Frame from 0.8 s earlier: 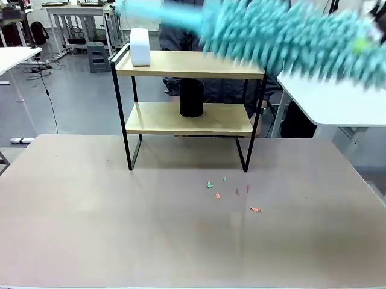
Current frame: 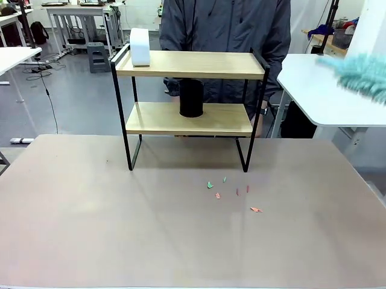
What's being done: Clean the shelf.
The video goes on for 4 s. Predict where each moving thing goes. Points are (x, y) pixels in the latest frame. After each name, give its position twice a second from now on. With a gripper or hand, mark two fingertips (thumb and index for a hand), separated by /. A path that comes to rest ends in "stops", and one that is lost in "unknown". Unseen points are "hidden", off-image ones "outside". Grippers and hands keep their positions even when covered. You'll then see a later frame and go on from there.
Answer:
turquoise microfiber duster: (370, 78) (359, 131) (359, 124) (357, 122) (345, 109) (296, 63) (229, 32) (224, 33) (220, 34)
human hand on the left: (185, 129)/(182, 137) (184, 129)/(182, 137) (183, 128)/(181, 137) (182, 128)/(180, 137) (180, 128)/(177, 137) (175, 128)/(172, 137) (168, 128)/(165, 136) (165, 127)/(161, 135) (163, 127)/(159, 134)
human hand on the right: (249, 130)/(252, 138) (317, 120)/(308, 126) (328, 109)/(317, 114) (327, 106)/(317, 112) (318, 98)/(310, 106) (275, 81)/(273, 90) (229, 75)/(225, 81) (222, 75)/(218, 80) (218, 75)/(214, 80)
robot's left gripper: outside outside outside outside outside (26, 21)/(30, 55) (82, 79)/(83, 110) (78, 74)/(79, 106) (78, 74)/(79, 106)
robot's right gripper: outside (372, 139)/(370, 134) (378, 135)/(376, 129) (385, 144)/(376, 118) (385, 141)/(375, 110) (365, 118)/(363, 82) (294, 107)/(299, 64) (311, 99)/(318, 55) (309, 99)/(317, 56)

